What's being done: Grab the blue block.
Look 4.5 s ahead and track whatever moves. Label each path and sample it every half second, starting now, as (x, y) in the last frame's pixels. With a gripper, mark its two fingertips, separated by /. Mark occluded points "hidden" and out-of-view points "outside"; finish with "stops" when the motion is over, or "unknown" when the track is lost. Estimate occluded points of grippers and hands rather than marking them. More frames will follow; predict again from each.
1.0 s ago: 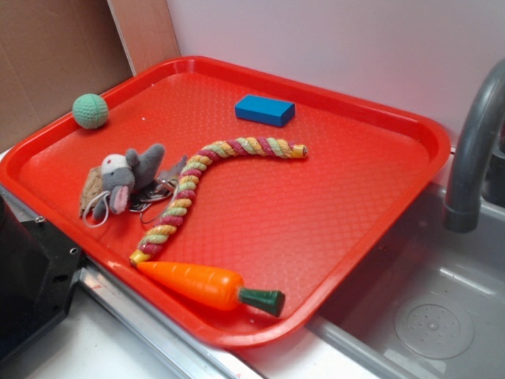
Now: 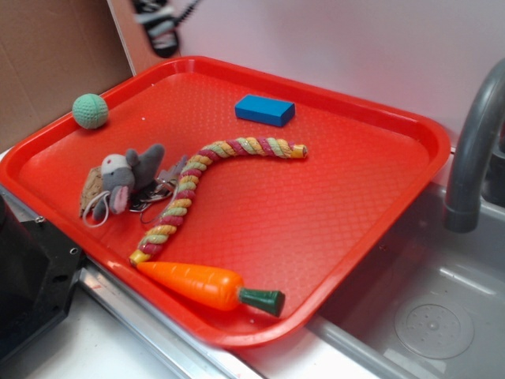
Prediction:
blue block: (265, 110) (265, 110) (265, 110) (265, 110) (261, 112) (260, 113) (260, 113) (261, 112) (263, 110) (212, 91)
robot's right gripper: (166, 24)/(177, 52) (238, 53)/(233, 85) (258, 86)/(250, 120) (277, 95)/(268, 129) (249, 109)/(241, 144) (193, 103)/(196, 138) (228, 79)/(250, 109) (240, 112)/(268, 136) (251, 114)/(271, 136) (218, 105)/(233, 123)

